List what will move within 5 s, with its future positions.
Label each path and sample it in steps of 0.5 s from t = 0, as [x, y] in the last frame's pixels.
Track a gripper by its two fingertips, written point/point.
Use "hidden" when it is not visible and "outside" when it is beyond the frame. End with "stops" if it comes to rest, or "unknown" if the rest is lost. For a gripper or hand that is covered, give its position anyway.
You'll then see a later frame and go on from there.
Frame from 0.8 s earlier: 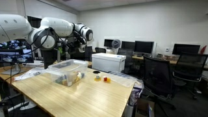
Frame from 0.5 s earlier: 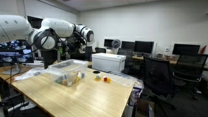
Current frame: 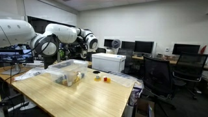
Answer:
green toy block: [61, 51] [62, 51] [60, 46] [57, 43] [52, 37] [47, 34] [51, 38] [58, 44] [64, 49] [66, 56] [67, 62]
gripper: [62, 56]/[59, 51] [62, 55]/[59, 49] [60, 49]/[58, 43] [58, 48]/[56, 43] [52, 39]/[50, 35] [47, 35]/[43, 31] [48, 40]/[45, 36] [56, 46]/[50, 43] [67, 52]/[60, 50] [78, 50]/[71, 49] [75, 54]/[68, 53]

